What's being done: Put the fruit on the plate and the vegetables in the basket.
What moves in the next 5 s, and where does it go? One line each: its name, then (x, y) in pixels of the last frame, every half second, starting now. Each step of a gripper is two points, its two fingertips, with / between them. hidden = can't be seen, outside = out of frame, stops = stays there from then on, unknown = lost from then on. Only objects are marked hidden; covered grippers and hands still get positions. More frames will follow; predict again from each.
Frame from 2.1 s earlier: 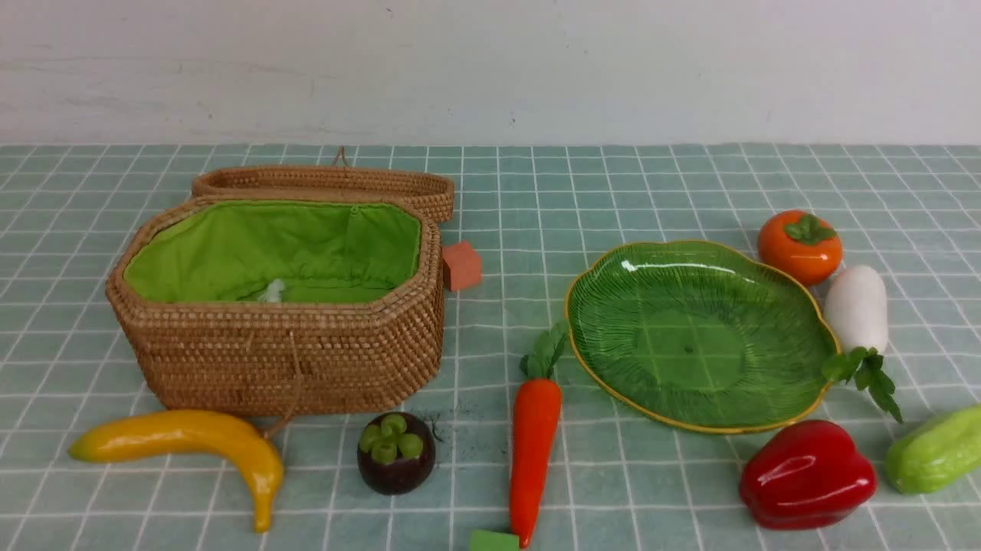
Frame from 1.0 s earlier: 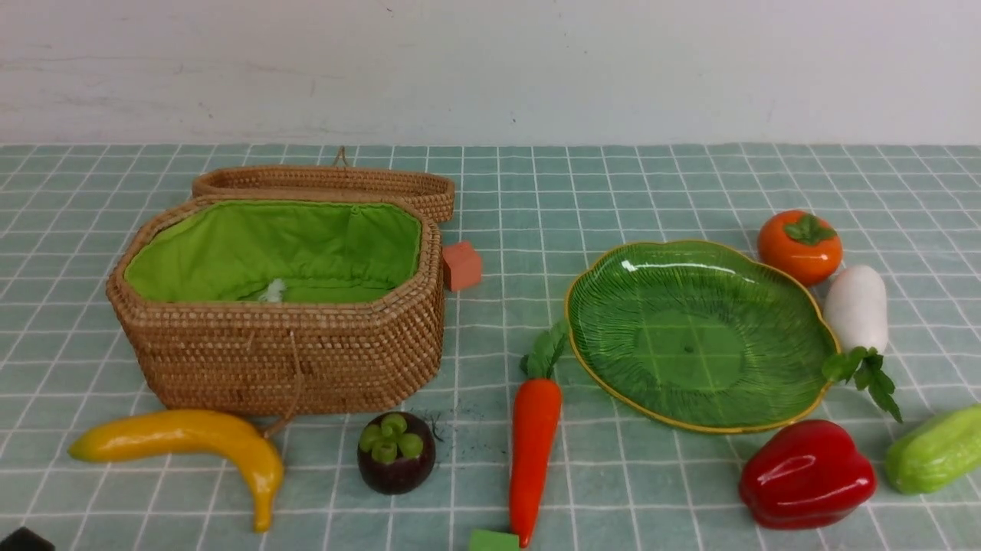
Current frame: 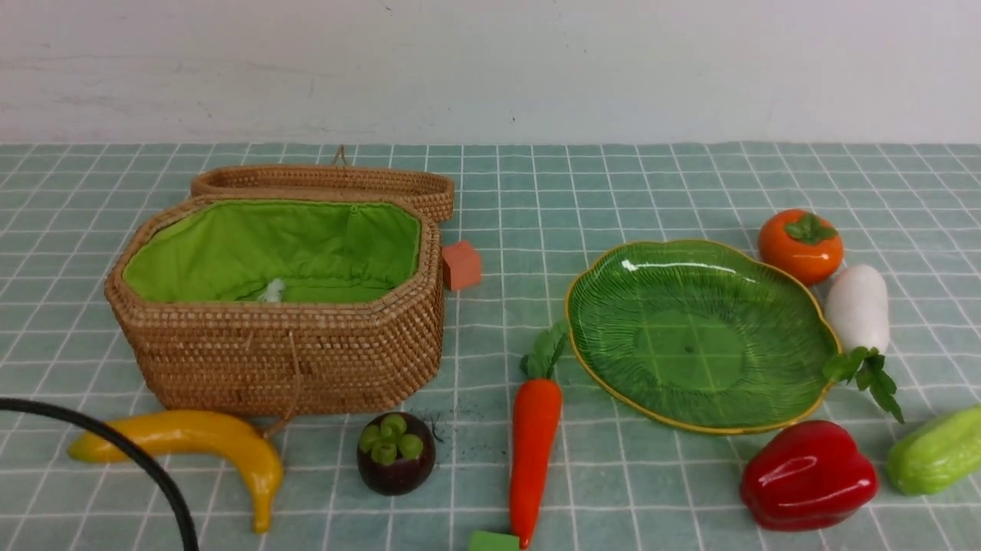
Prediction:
yellow banana: (196, 441) (196, 441) (196, 441) (188, 440) (206, 398) (369, 340) (667, 349) (723, 351) stops
robot's left gripper: outside (226, 539)/(226, 539) (240, 501)/(276, 497) (235, 478)/(273, 472) (180, 452)/(224, 446) (421, 360)/(457, 377) (711, 376)/(738, 395) (687, 357)/(748, 401) (553, 341)/(553, 341) (381, 455)/(430, 507) (382, 424)/(435, 478)

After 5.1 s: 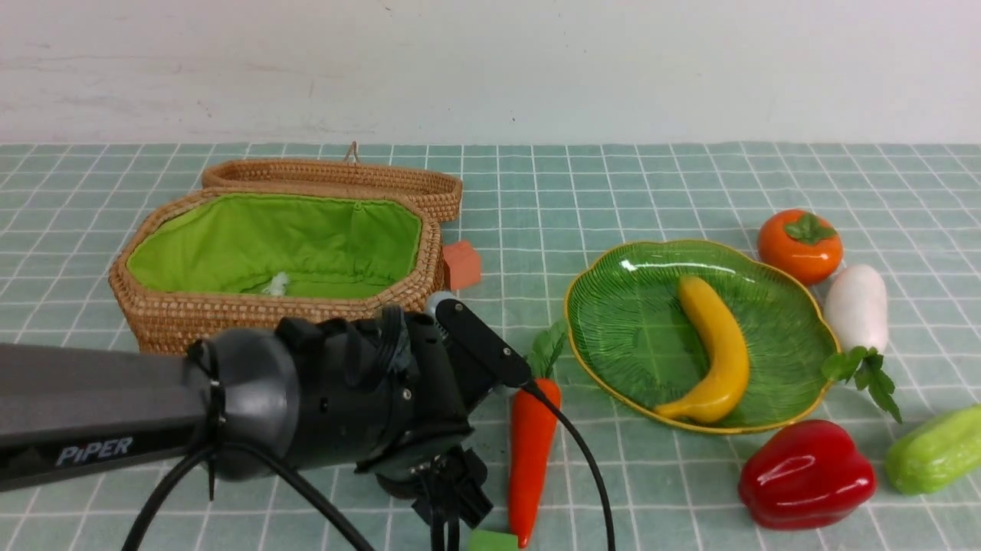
dark purple mangosteen: (400, 456) (485, 416) (571, 376) (638, 344) (631, 339) (624, 335) (631, 350) (634, 357) (633, 350) stops
orange carrot: (535, 435) (535, 435) (535, 435) (535, 435) (535, 435) (535, 435) (541, 431) (534, 412) (473, 350) (304, 236) (300, 250)
robot's left gripper: (387, 430)/(440, 484) (396, 435)/(448, 482) (599, 325)/(663, 365) (620, 330)/(674, 360) (596, 285)/(663, 315) (519, 443)/(527, 448) (519, 426)/(569, 453) (519, 443)/(553, 458) (459, 343)/(496, 369) (258, 218)/(269, 255) (267, 227)/(275, 263)

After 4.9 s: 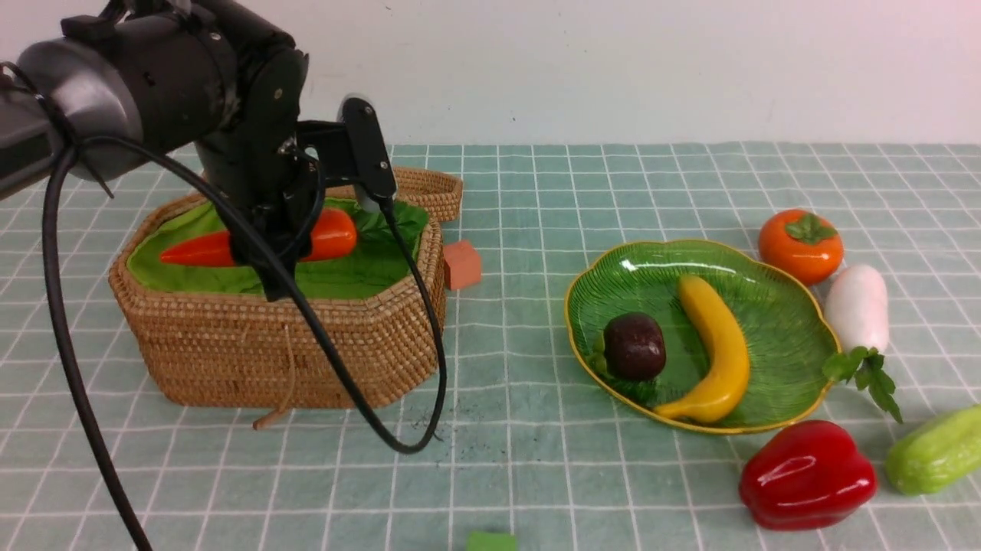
orange carrot: (294, 239) (325, 294) hidden (319, 297) stops
red bell pepper: (806, 476) (806, 476) (806, 476) (806, 476) (806, 476) (806, 476) (807, 476) (812, 479) (824, 487) (823, 489) (634, 348)
robot's left gripper: (272, 230)/(279, 265) (240, 210)/(283, 269) (597, 384)/(597, 384) (445, 349)/(450, 352) (218, 526)/(223, 530) (222, 546)/(226, 549) (178, 537)/(183, 540) (182, 539)/(187, 542) (174, 548)/outside stops
robot's right gripper: outside outside outside outside outside (845, 509)/(841, 442) (835, 520)/(790, 424) (816, 529)/(770, 438) (817, 538)/(773, 452) (811, 534)/(778, 457) (766, 537)/(770, 457)

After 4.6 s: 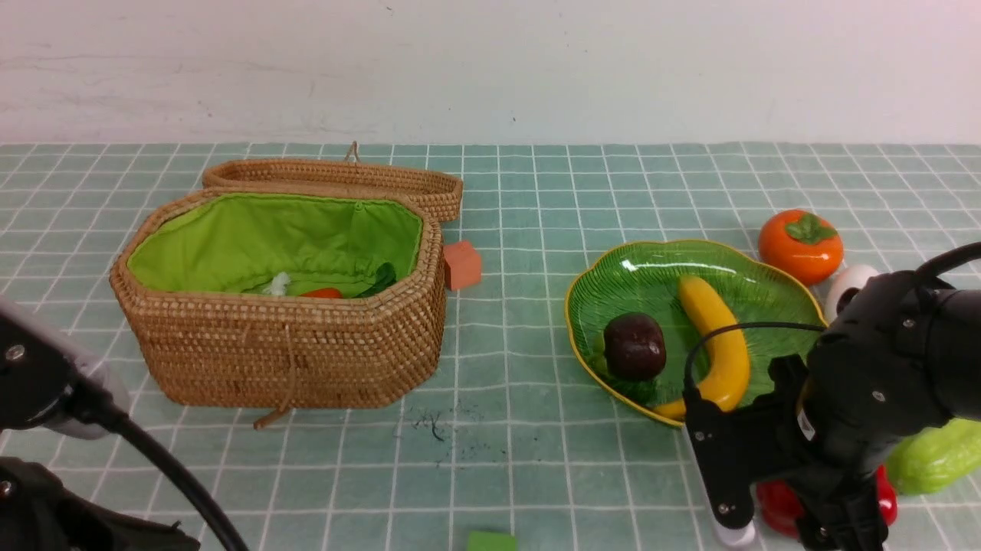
red bell pepper: (823, 490) (587, 312) (351, 135) (300, 211) (365, 282) (359, 294) stops
light green cucumber: (943, 448) (943, 448) (943, 448) hidden (943, 448) (943, 448) (943, 448) (950, 462) (888, 290) (538, 210) (265, 211)
robot's left gripper: (174, 548)/outside (180, 536)/(180, 537) outside outside outside (53, 437)/(53, 437) (56, 448)/(56, 448) (55, 464)/(55, 464) (42, 493)/(42, 493) outside outside
robot's right gripper: (810, 535)/(778, 457) (728, 500)/(744, 421) (303, 127)/(372, 79) (246, 203)/(303, 154) (437, 166)/(477, 139) (961, 284)/outside (930, 401)/outside (917, 439)/(979, 470) (918, 302)/outside (310, 106)/(356, 85) (254, 212)/(292, 181)

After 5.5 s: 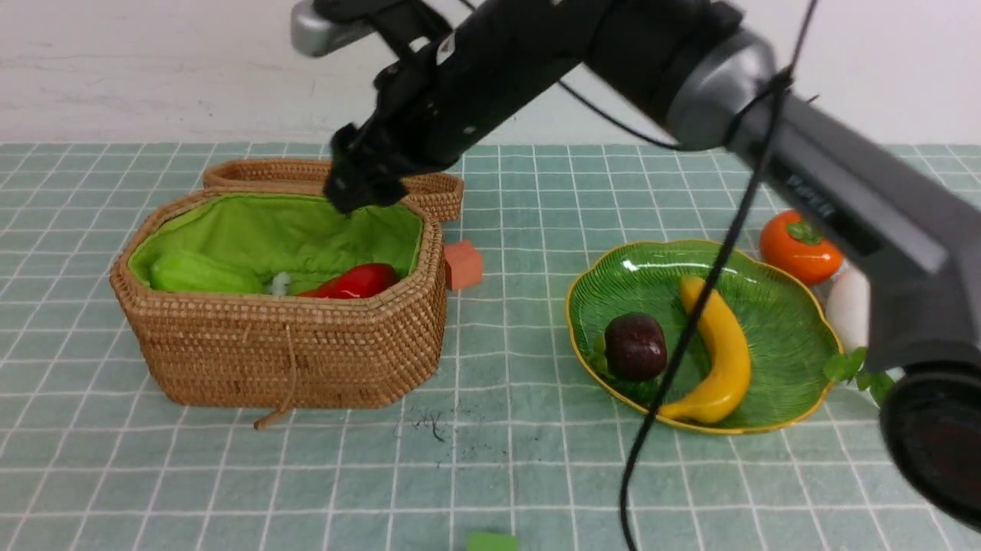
white radish with leaves: (860, 326) (860, 326) (860, 326) (864, 326) (875, 326) (900, 335) (640, 141) (280, 191) (270, 273) (262, 285) (262, 285)
robot's left gripper: outside (6, 414)/(7, 414) (15, 410)/(16, 410) (17, 410)/(18, 411) (24, 419)/(24, 419) (21, 418)/(21, 418) outside outside outside outside outside
robot's right gripper: (339, 198)/(384, 166) (744, 116)/(745, 116) (911, 293)/(962, 309) (835, 288)/(898, 313) (836, 306)/(898, 328) (851, 329)/(910, 341) (521, 74)/(574, 58) (207, 182)/(260, 141) (256, 194)/(313, 149) (763, 81)/(780, 78) (831, 205)/(892, 230)

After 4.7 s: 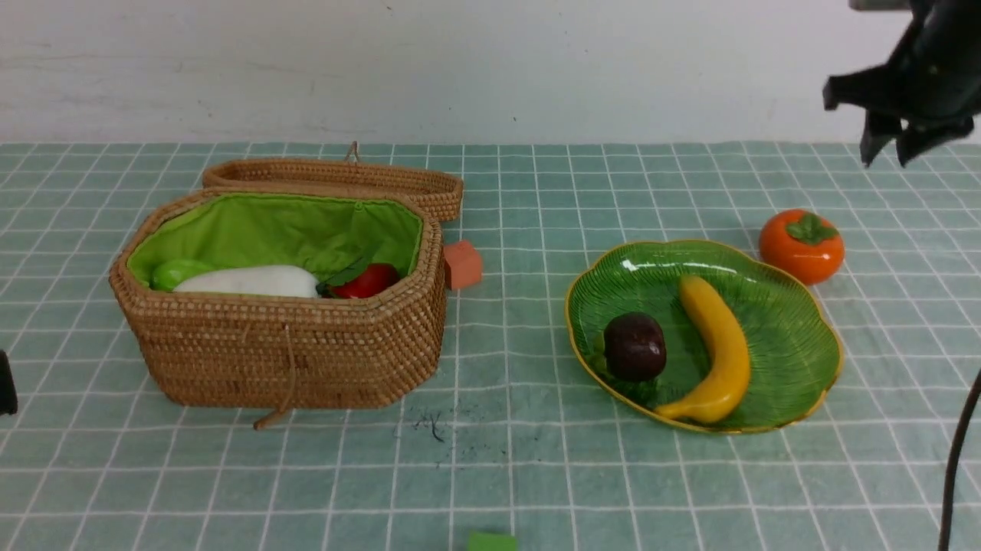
orange persimmon: (800, 248) (800, 248) (782, 240) (769, 236) (855, 167) (827, 250) (798, 334) (780, 363) stops
robot's right gripper: (862, 155)/(900, 156) (816, 218)/(872, 247) (770, 226)/(820, 255) (753, 221)/(792, 243) (827, 151)/(877, 167) (797, 225)/(861, 232) (760, 313)/(825, 321) (849, 252)/(902, 255) outside outside outside

